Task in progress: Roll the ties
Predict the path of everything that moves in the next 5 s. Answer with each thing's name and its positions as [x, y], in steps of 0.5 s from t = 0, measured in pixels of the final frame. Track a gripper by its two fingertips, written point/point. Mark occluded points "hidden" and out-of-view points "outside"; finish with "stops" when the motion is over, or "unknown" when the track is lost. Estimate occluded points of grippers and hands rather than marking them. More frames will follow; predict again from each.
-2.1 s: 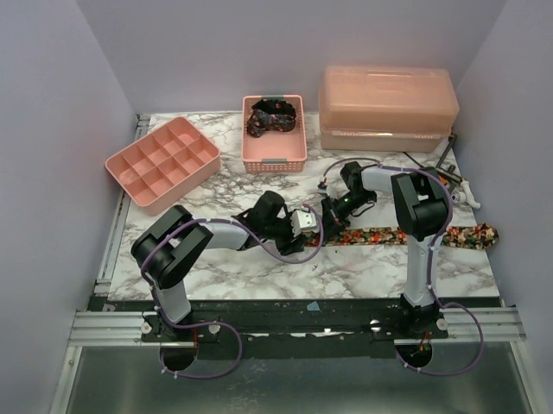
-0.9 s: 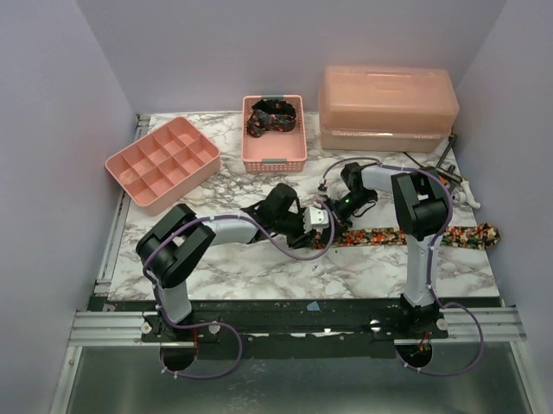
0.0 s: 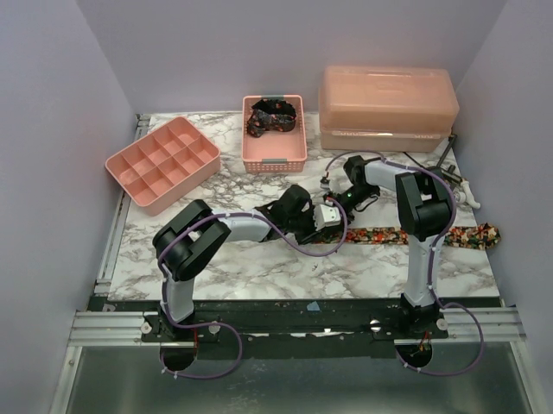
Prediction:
robot's left gripper: [318, 232]/[320, 238] [317, 231]/[319, 237] [316, 227]/[320, 240] [309, 224]/[314, 246] [325, 226]/[328, 244] [324, 230]/[325, 238] [323, 230]/[324, 238] [309, 225]/[313, 245] [318, 224]/[321, 240] [327, 226]/[328, 238] [326, 231]/[327, 241]
robot's right gripper: [323, 234]/[326, 235] [321, 230]/[327, 233] [323, 234]/[323, 234] [324, 236]/[324, 236] [324, 235]/[324, 235] [327, 233]/[327, 233] [331, 233]/[331, 234] [336, 236]/[336, 236] [336, 236]/[336, 236] [333, 236]/[333, 236] [327, 239]/[327, 239]

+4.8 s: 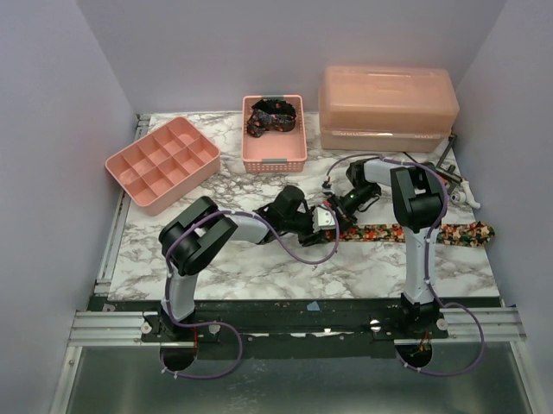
orange floral tie: [411, 234] [411, 234] [411, 233] [410, 233] [410, 233] [408, 233] [403, 234] [401, 235] [400, 234] [400, 243] [400, 245]
robot's left gripper: [327, 229]/[328, 241] [325, 232]/[326, 241] [324, 232]/[325, 240] [323, 232]/[324, 240] [317, 226]/[320, 245] [310, 213]/[317, 243] [309, 228]/[315, 255] [322, 234]/[323, 251] [321, 240]/[322, 248] [317, 240]/[318, 248] [313, 239]/[314, 247]
robot's right gripper: [327, 238]/[327, 238] [328, 237]/[330, 238] [333, 225]/[338, 229] [327, 232]/[328, 232] [331, 237]/[331, 237] [330, 238]/[330, 238] [325, 244]/[325, 244] [323, 246]/[323, 246] [340, 230]/[343, 231] [367, 240]/[369, 241] [368, 234]/[373, 234]

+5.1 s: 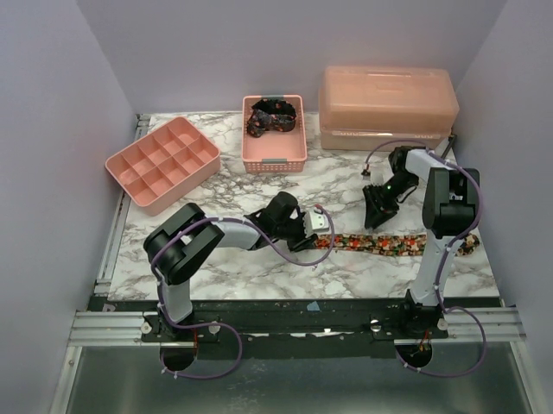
robot's left gripper: [313, 238]/[314, 245] [313, 236]/[314, 244] [314, 235]/[315, 243] [309, 229]/[314, 249] [306, 232]/[311, 249] [316, 236]/[317, 245] [322, 235]/[324, 245] [318, 239]/[320, 248] [323, 237]/[325, 247] [321, 235]/[325, 249] [311, 235]/[316, 253]
robot's right gripper: [366, 226]/[373, 227] [328, 225]/[333, 227] [317, 237]/[321, 239] [320, 240]/[320, 240] [321, 241]/[321, 241] [324, 242]/[324, 242] [327, 242]/[327, 242] [323, 244]/[323, 244] [324, 243]/[324, 243] [321, 243]/[321, 243] [315, 246]/[315, 246]

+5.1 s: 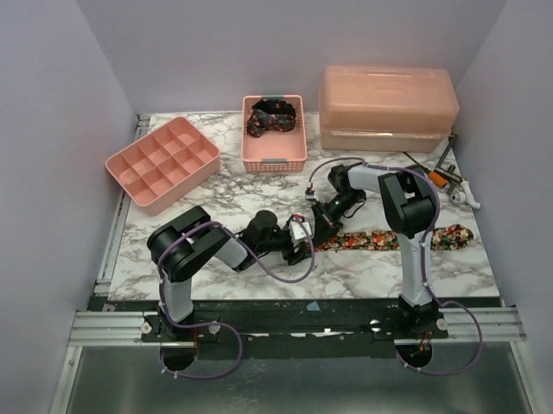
robot's left gripper: [309, 234]/[314, 253] [307, 239]/[310, 251] [317, 238]/[319, 249] [318, 236]/[320, 246] [318, 233]/[320, 242] [318, 233]/[320, 242] [316, 228]/[321, 246] [322, 228]/[328, 246] [321, 232]/[323, 240] [321, 231]/[322, 240] [317, 236]/[318, 245]
robot's right gripper: [315, 246]/[315, 246] [315, 247]/[315, 247] [317, 246]/[317, 246] [318, 242]/[320, 242] [324, 229]/[329, 231] [323, 231]/[323, 231] [331, 232]/[331, 232] [331, 233]/[331, 233] [331, 225]/[335, 225] [341, 237]/[343, 238] [342, 231]/[345, 231]

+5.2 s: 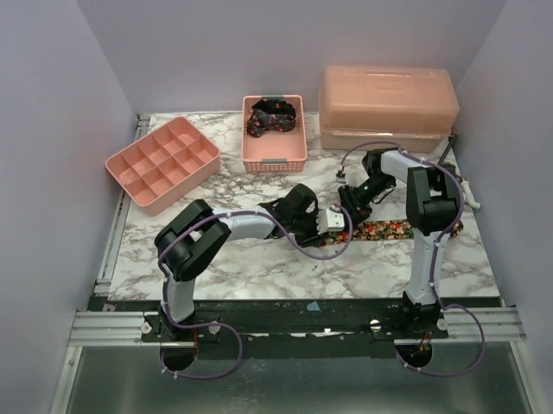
orange floral tie: [391, 230] [391, 230] [390, 230] [389, 230] [391, 229] [389, 226] [388, 226] [387, 225] [382, 225] stops
robot's left gripper: [318, 236]/[319, 244] [318, 236]/[319, 244] [315, 229]/[320, 248] [312, 226]/[318, 247] [321, 231]/[324, 240] [318, 229]/[321, 238] [316, 223]/[321, 241] [324, 226]/[325, 235] [317, 229]/[319, 237] [315, 228]/[317, 236] [304, 224]/[310, 244]
robot's right gripper: [339, 228]/[345, 229] [320, 232]/[326, 235] [324, 237]/[324, 237] [326, 239]/[326, 239] [325, 233]/[332, 235] [324, 232]/[326, 233] [330, 234]/[330, 234] [329, 232]/[329, 232] [326, 222]/[334, 225] [319, 226]/[320, 227] [325, 230]/[325, 230]

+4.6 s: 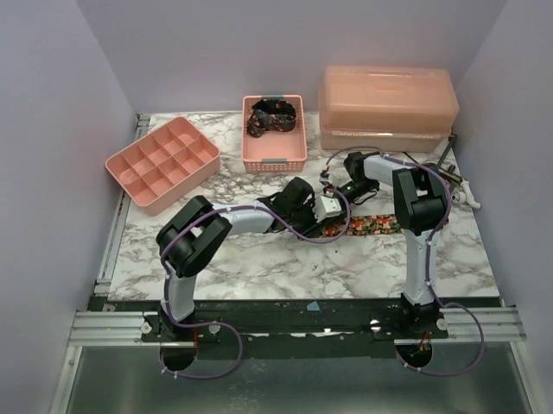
robot's left gripper: [314, 228]/[317, 236] [304, 224]/[310, 244] [321, 225]/[324, 236] [318, 229]/[320, 236] [316, 229]/[318, 237] [316, 224]/[319, 241] [320, 224]/[322, 239] [317, 230]/[319, 237] [316, 231]/[317, 239] [315, 225]/[319, 244] [326, 231]/[328, 239]
robot's right gripper: [320, 227]/[320, 227] [325, 230]/[325, 230] [324, 230]/[324, 230] [325, 218]/[332, 222] [321, 230]/[322, 231] [324, 234]/[324, 234] [325, 234]/[325, 234] [323, 226]/[331, 229] [319, 231]/[320, 231] [325, 235]/[325, 235] [326, 235]/[327, 235]

